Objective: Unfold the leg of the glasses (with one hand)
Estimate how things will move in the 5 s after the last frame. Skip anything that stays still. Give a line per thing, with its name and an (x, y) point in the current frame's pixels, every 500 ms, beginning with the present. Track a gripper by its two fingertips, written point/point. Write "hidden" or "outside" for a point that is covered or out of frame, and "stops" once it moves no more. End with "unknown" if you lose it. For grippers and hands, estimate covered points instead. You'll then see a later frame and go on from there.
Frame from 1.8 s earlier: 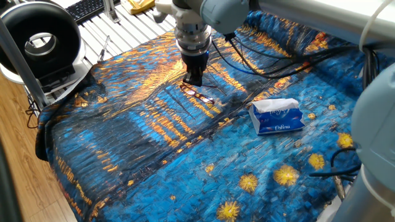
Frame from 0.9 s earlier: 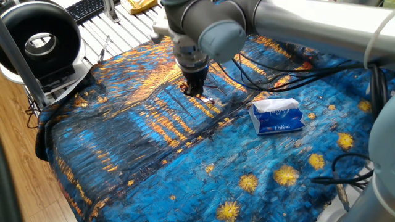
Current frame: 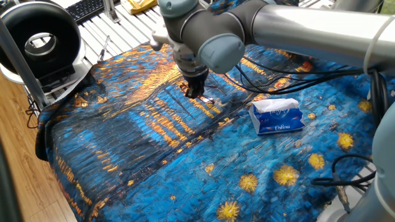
gripper: (200, 92)/(200, 92) (201, 90)/(201, 90) (202, 87)/(202, 87) (201, 88)/(201, 88) (202, 94)/(202, 94) (211, 101)/(211, 101) (217, 110)/(217, 110) (220, 114)/(221, 113) stops

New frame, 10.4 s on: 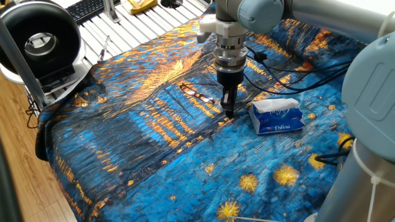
gripper: (228, 115)/(228, 114) (226, 114)/(226, 114) (225, 111)/(225, 111) (223, 107)/(223, 107) (221, 102)/(221, 102) (221, 100)/(222, 100) (226, 108)/(226, 108) (230, 118)/(230, 118) (233, 122)/(233, 122) (233, 120)/(233, 120) (231, 116)/(231, 116)

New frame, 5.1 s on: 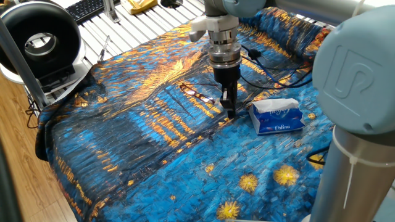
gripper: (230, 116)/(230, 115) (229, 114)/(229, 113) (227, 112)/(227, 111) (226, 111)/(226, 111) (225, 111)/(225, 111) (222, 111)/(222, 111) (219, 110)/(219, 109) (217, 105)/(217, 105) (218, 100)/(218, 100) (217, 95)/(217, 95) (215, 90)/(215, 90)

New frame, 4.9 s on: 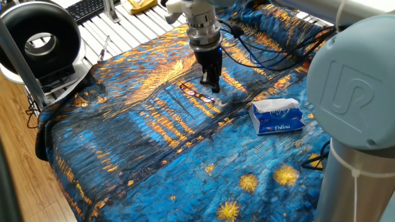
gripper: (215, 92)/(215, 92) (211, 87)/(212, 86) (208, 84)/(208, 84) (207, 82)/(207, 82) (206, 79)/(206, 78) (216, 77)/(216, 76) (224, 75)/(224, 75) (224, 74)/(224, 74) (220, 75)/(220, 75) (219, 77)/(219, 77) (216, 79)/(216, 79)

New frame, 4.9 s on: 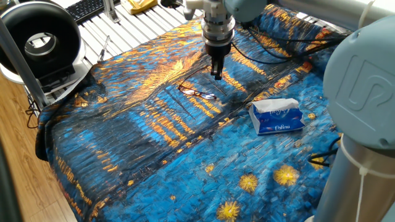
gripper: (218, 78)/(218, 78) (214, 79)/(214, 78) (210, 75)/(210, 75) (207, 73)/(207, 73) (205, 71)/(205, 71) (204, 69)/(204, 69) (201, 68)/(201, 68) (199, 68)/(199, 68) (198, 66)/(199, 66) (203, 66)/(203, 66) (204, 67)/(204, 67)

